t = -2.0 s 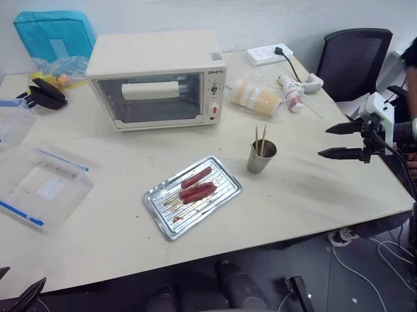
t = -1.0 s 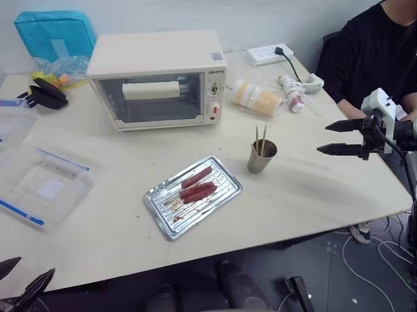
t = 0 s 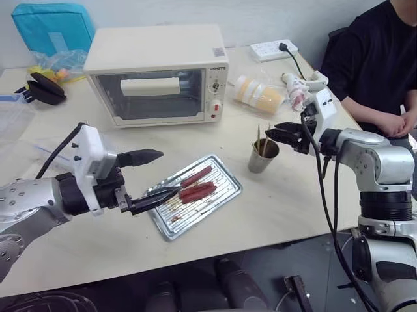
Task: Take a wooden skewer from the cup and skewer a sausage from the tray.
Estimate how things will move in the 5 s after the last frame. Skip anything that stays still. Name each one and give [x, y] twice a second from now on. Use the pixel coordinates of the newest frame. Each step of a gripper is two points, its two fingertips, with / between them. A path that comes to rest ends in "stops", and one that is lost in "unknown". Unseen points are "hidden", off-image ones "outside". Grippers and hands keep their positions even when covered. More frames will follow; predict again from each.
wooden skewer: [265, 146] [268, 143] [270, 147] [261, 131] [244, 115] [227, 99] [220, 101] [219, 100] [217, 99] [215, 93] [175, 157]
red sausage: [199, 194] [200, 194] [201, 194] [204, 194] [206, 194] [208, 194] [208, 193] [209, 193] stops
metal cup: [263, 156] [269, 157] [272, 162] [276, 164] [279, 164] [281, 165] [282, 165] [284, 166] stops
left gripper: [164, 153]/[182, 188] [167, 151]/[184, 185] [177, 148]/[194, 180] [183, 131]/[203, 162] [189, 114]/[212, 144] [194, 97]/[220, 126] [202, 97]/[223, 120] [209, 96]/[224, 112] [217, 96]/[225, 104] [205, 100]/[209, 106] [161, 160]/[164, 165]
right gripper: [274, 126]/[265, 132] [266, 127]/[264, 131] [267, 120]/[265, 123] [264, 103]/[264, 109] [254, 85]/[256, 95] [244, 67]/[248, 80] [238, 68]/[241, 80] [236, 68]/[240, 80] [235, 67]/[239, 79] [241, 73]/[246, 86] [243, 127]/[239, 153]

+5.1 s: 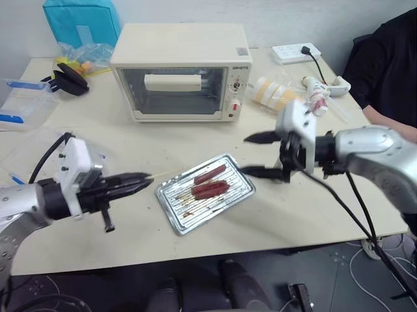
wooden skewer: [165, 174] [166, 192] [166, 192] [165, 189] [165, 186] [164, 187] [171, 189] [172, 187] [171, 185] stops
red sausage: [212, 192] [210, 192] [210, 193] [210, 194] [209, 196] [215, 192] [222, 180] [217, 182] [217, 181] [217, 181] [213, 181]
left gripper: [151, 175]/[154, 180] [147, 193]/[148, 198] [149, 193]/[150, 198] [148, 190]/[150, 196] [148, 187]/[150, 192] [148, 187]/[149, 193] [154, 189]/[154, 195] [157, 187]/[157, 192] [155, 184]/[156, 190] stops
right gripper: [243, 140]/[237, 170] [217, 185]/[221, 207] [206, 186]/[209, 207] [207, 189]/[209, 206] [208, 191]/[209, 204] [214, 186]/[216, 196] [223, 174]/[225, 185] [219, 175]/[221, 186] [219, 175]/[220, 186] [218, 174]/[220, 185] [214, 174]/[217, 185]

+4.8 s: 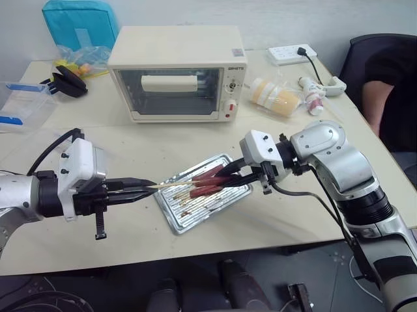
wooden skewer: [173, 184] [172, 183] [170, 182] [171, 182] [181, 179] [186, 177] [143, 158] [75, 152] [55, 157] [76, 157] [89, 155]
red sausage: [213, 181] [212, 180] [211, 178] [210, 177] [210, 177] [210, 176] [166, 147] [83, 135] [50, 145] [58, 156] [66, 157]
metal cup: [283, 166] [283, 166] [283, 166] [283, 166] [283, 166] [283, 166] [285, 166] [289, 168] [292, 169] [293, 170] [297, 172]
left gripper: [157, 183]/[158, 189] [155, 183]/[156, 188] [153, 182]/[154, 188] [153, 181]/[155, 187] [165, 178]/[165, 184] [169, 176]/[170, 182] [127, 164]/[130, 168] [67, 165]/[73, 165] [35, 176]/[43, 176] [10, 190]/[22, 192] [0, 214]/[6, 222]
right gripper: [214, 175]/[217, 186] [213, 173]/[216, 184] [212, 171]/[215, 182] [210, 171]/[213, 182] [201, 172]/[205, 182] [197, 172]/[201, 182] [209, 145]/[210, 156] [217, 129]/[217, 139] [226, 129]/[226, 140] [249, 128]/[248, 142] [270, 126]/[270, 147]

